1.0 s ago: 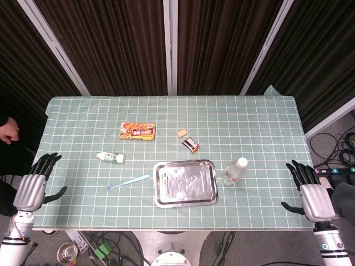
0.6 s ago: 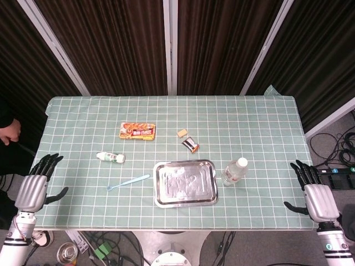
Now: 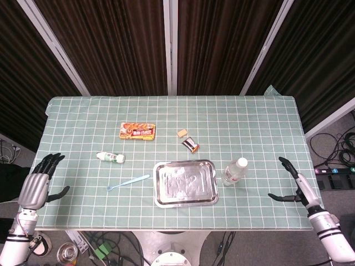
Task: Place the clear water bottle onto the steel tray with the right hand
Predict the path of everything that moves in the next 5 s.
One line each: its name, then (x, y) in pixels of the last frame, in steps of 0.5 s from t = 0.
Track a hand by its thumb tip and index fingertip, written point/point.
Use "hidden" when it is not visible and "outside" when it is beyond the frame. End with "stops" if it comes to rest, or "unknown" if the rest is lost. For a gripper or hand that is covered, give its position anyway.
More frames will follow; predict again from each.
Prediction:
clear water bottle: (234, 172) (234, 172) (233, 171) (228, 162) (232, 150) (236, 148) (231, 152) (238, 156) (250, 153) (246, 153) (215, 159)
right robot hand: (269, 194)/(280, 158) (242, 188)/(245, 154) (225, 184)/(226, 150) (217, 173)/(220, 151) (218, 161)/(220, 142) (222, 159)/(225, 143) (217, 162)/(220, 145) (224, 166)/(227, 149) (234, 162)/(239, 146) (230, 163)/(234, 147) (203, 170)/(206, 153)

